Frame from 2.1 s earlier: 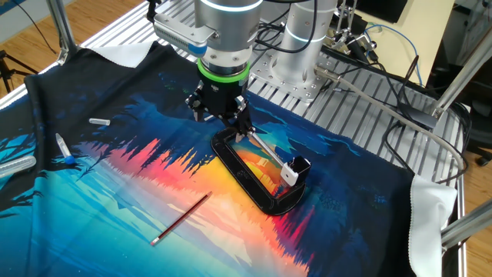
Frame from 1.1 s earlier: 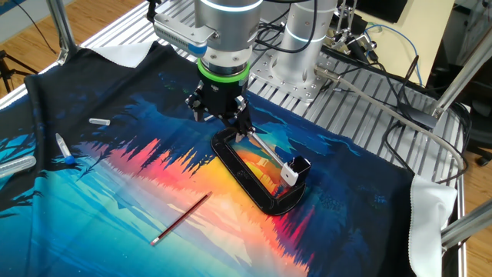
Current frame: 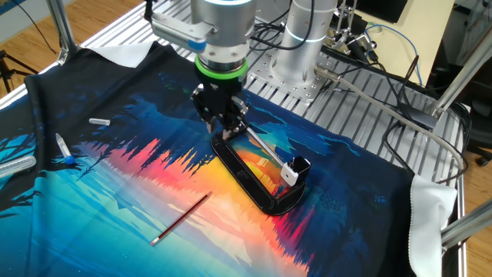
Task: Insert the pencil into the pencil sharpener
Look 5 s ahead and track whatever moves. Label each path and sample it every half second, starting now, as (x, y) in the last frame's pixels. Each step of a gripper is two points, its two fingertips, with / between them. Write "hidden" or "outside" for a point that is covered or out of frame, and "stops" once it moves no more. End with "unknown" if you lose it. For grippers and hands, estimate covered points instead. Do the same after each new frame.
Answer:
gripper: (228, 135)/(211, 128) (219, 131)/(218, 131) (218, 131)/(218, 131) (219, 131)/(219, 131) (220, 130)/(220, 130) (220, 129)/(220, 129) (220, 130)/(220, 130) (220, 140)/(220, 140) (217, 155)/(217, 155) (211, 166)/(211, 166) (209, 176)/(209, 176)

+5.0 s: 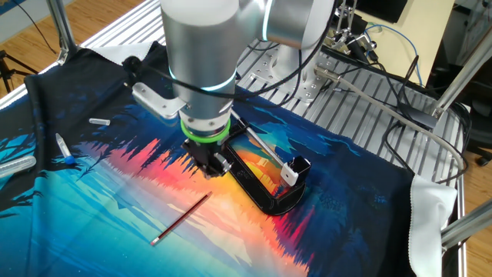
gripper: (209, 177)/(209, 177) (205, 184)/(205, 184) (203, 188)/(203, 188) (204, 188)/(204, 188) (204, 188)/(204, 188) (204, 188)/(204, 188) (206, 197)/(200, 191) (203, 203)/(198, 197) (199, 205)/(194, 200) stops

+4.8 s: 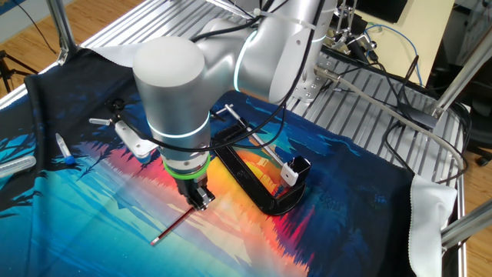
red pencil: (181, 219) (181, 219) (178, 219) (182, 213) (190, 206) (199, 200) (215, 196) (231, 192) (239, 191) (245, 192) (247, 192)
gripper: (199, 208)/(194, 202) (199, 208)/(194, 203) (197, 206)/(196, 205) (200, 202)/(199, 201) (209, 195)/(208, 194) (222, 189)/(221, 187) (238, 183)/(237, 181) (251, 184)/(250, 182) (260, 183)/(259, 181) (264, 184)/(263, 182) (266, 184)/(265, 182)

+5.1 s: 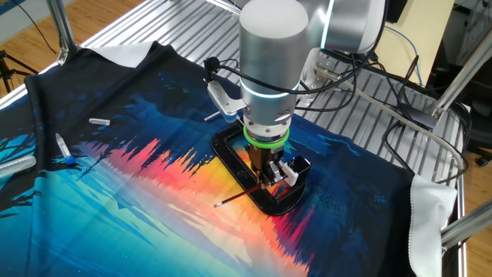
gripper: (266, 184)/(265, 182) (267, 184)/(266, 183) (267, 185)/(266, 183) (267, 184)/(266, 183) (267, 185)/(266, 183) (264, 186)/(263, 184) (255, 190)/(253, 188) (237, 196)/(236, 194) (210, 202)/(208, 201) (178, 205)/(177, 203) (154, 204)/(152, 203)

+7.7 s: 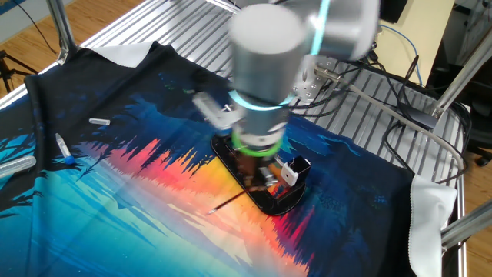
red pencil: (238, 195) (249, 193) (257, 191) (260, 190) (262, 189) (264, 188) (264, 188) (264, 193) stops
gripper: (265, 184)/(263, 183) (275, 183)/(274, 181) (276, 182)/(274, 181) (278, 181)/(277, 180) (281, 180)/(279, 179) (283, 179)/(282, 177) (284, 178)/(282, 177) (286, 181)/(281, 174) (287, 181)/(275, 170) (269, 176)/(262, 171) (249, 175)/(248, 175)

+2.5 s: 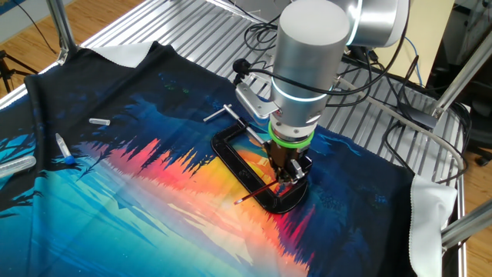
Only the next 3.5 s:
gripper: (283, 179)/(282, 177) (284, 178)/(282, 177) (285, 180)/(282, 175) (288, 181)/(277, 170) (274, 177)/(266, 171) (254, 177)/(250, 174) (231, 175)/(231, 175) (222, 172)/(222, 172)

